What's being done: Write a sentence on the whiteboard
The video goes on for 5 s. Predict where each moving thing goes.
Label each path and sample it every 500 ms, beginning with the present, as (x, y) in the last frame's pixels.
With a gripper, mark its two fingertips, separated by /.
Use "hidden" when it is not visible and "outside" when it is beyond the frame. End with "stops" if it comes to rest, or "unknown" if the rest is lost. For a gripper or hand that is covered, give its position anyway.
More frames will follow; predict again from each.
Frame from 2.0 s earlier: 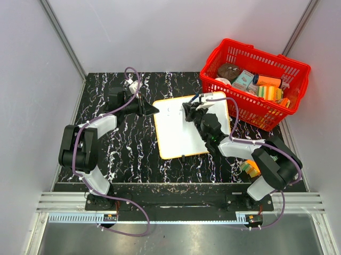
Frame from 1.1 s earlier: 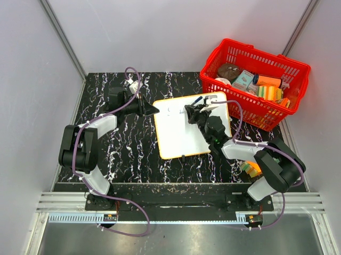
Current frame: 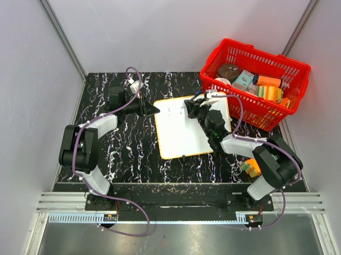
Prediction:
blue-capped marker: (192, 99) (193, 97) (195, 96) (195, 96) (195, 96) (195, 98) (196, 100) (197, 102) (198, 104) (200, 101) (200, 101)
robot's right gripper: (187, 100)/(187, 100) (187, 99)/(188, 99) (190, 97)/(191, 96) (190, 97)/(191, 97) (190, 97)/(191, 97) (190, 99)/(191, 99) (191, 103)/(192, 103) (192, 106)/(193, 106) (194, 105)/(194, 105) stops

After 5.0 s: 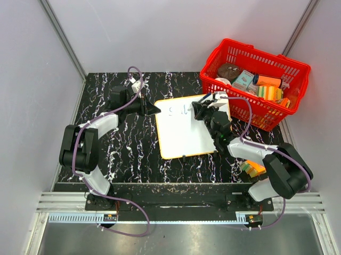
blue-capped marker: (200, 101) (199, 101) (199, 101) (200, 100) (201, 99) (200, 100) (201, 103) (202, 103) (205, 102) (212, 99) (217, 99)
robot's right gripper: (195, 102)/(195, 102) (194, 102)/(195, 102) (195, 102)/(195, 102) (197, 101)/(197, 101) (197, 100)/(197, 100) (195, 101)/(195, 101) (196, 104)/(196, 104) (197, 104)/(197, 104) (200, 102)/(201, 102) (207, 100)/(207, 100) (212, 100)/(212, 100)

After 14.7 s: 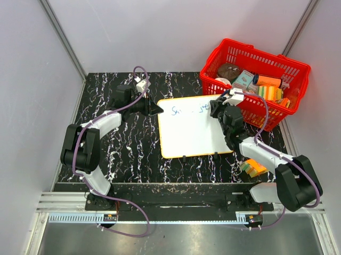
robot's right gripper: (213, 101)/(214, 101) (214, 104)/(214, 104) (215, 103)/(215, 103) (219, 96)/(220, 96) (219, 98)/(220, 98) (219, 97)/(219, 97) (219, 97)/(220, 97) (219, 98)/(219, 98) (217, 98)/(218, 99) (218, 103)/(218, 103) (219, 101)/(219, 101)

